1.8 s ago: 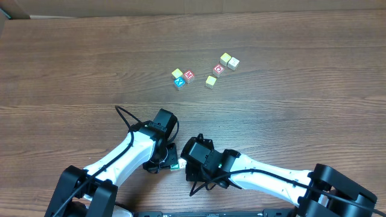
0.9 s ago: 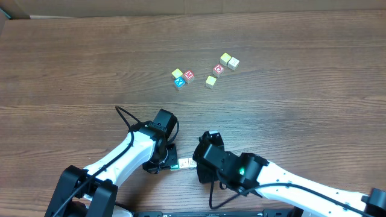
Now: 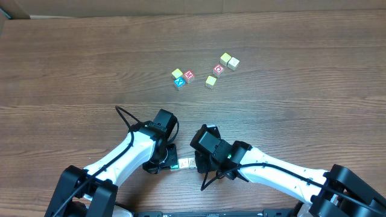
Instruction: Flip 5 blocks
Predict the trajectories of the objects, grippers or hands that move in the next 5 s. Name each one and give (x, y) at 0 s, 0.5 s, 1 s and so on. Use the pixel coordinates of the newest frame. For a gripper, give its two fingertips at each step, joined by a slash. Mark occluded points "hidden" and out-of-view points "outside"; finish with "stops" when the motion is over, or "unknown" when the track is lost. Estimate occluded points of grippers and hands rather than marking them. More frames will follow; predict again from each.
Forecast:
green V letter block: (174, 165) (174, 165) (174, 165) (174, 165) (175, 164) (175, 162) (178, 157) (179, 153) (180, 152) (181, 150) (182, 149)
white picture block: (183, 163) (183, 163) (183, 163) (184, 164) (184, 163) (185, 163) (187, 160) (187, 158) stops
robot's left gripper: (166, 165)/(166, 165) (167, 165)/(167, 165) (167, 166)/(167, 166) (167, 166)/(167, 166) (167, 164)/(167, 164) (168, 161)/(168, 161) (171, 154)/(171, 154) (173, 149)/(173, 149) (175, 145)/(175, 145) stops
robot's right gripper: (203, 159)/(203, 159) (201, 161)/(201, 161) (200, 162)/(200, 162) (199, 163)/(199, 163) (199, 165)/(199, 165) (200, 165)/(200, 165) (201, 167)/(201, 167) stops

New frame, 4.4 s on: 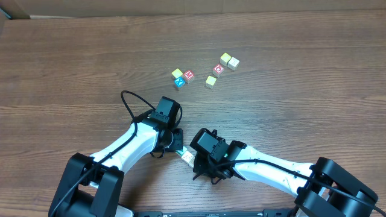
robot's left gripper: (175, 145)/(175, 145) (176, 144)/(176, 144) (178, 142)/(178, 142) (178, 141)/(178, 141) (177, 142)/(177, 142) (175, 142)/(175, 142) (173, 143)/(173, 143) (174, 142)/(174, 142) (174, 140)/(174, 140) stops

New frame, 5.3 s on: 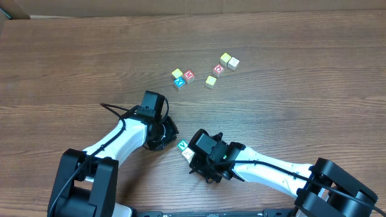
white picture block: (193, 161) (193, 161) (192, 160) (192, 160) (192, 160) (189, 162) (188, 163) (187, 163) stops
robot's left gripper: (173, 138)/(173, 137) (178, 137)/(178, 137) (178, 137)/(178, 137) (180, 138)/(180, 138) (180, 138)/(180, 138) (180, 139)/(180, 139) (181, 139)/(181, 139) (182, 139)/(182, 139) stops
robot's right gripper: (197, 169)/(197, 169) (197, 169)/(197, 169) (196, 168)/(196, 168) (196, 167)/(196, 167) (196, 167)/(196, 167) (191, 171)/(191, 171) (190, 172)/(190, 172) (188, 174)/(188, 174) stops

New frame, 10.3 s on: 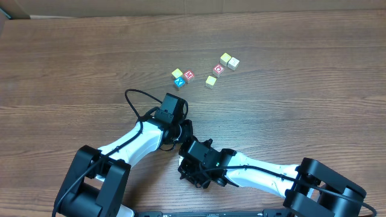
robot's left gripper: (188, 135)/(188, 135) (189, 133)/(189, 133) (189, 133)/(189, 133) (189, 132)/(189, 132) (189, 132)/(189, 132) (189, 132)/(189, 132) (189, 132)/(189, 132) (189, 132)/(189, 132) (189, 132)/(189, 132) (189, 131)/(189, 131) (184, 126)/(184, 126)
robot's right gripper: (184, 173)/(184, 173) (184, 172)/(184, 172) (184, 172)/(184, 172) (184, 171)/(184, 171) (187, 171)/(187, 171) (187, 171)/(187, 171) (187, 172)/(187, 172) (185, 175)/(185, 175) (182, 184)/(182, 184) stops

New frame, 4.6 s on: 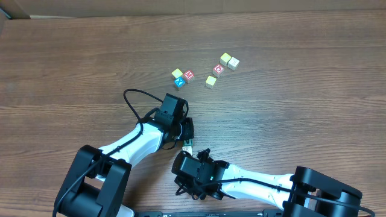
robot's left gripper: (189, 130)/(189, 130) (180, 125)/(180, 125) (163, 127)/(163, 127) (162, 131)/(162, 131) (164, 134)/(164, 134) (164, 134)/(164, 134) (164, 134)/(164, 134) (164, 134)/(164, 134) (164, 134)/(164, 134) (161, 138)/(161, 138) (140, 118)/(140, 118)
robot's right gripper: (182, 184)/(182, 184) (182, 184)/(182, 184) (196, 183)/(196, 183) (208, 158)/(208, 158) (204, 141)/(204, 141) (195, 144)/(195, 144) (193, 141)/(193, 141) (193, 141)/(193, 141) (192, 141)/(192, 141) (212, 135)/(212, 135) (216, 120)/(227, 120)

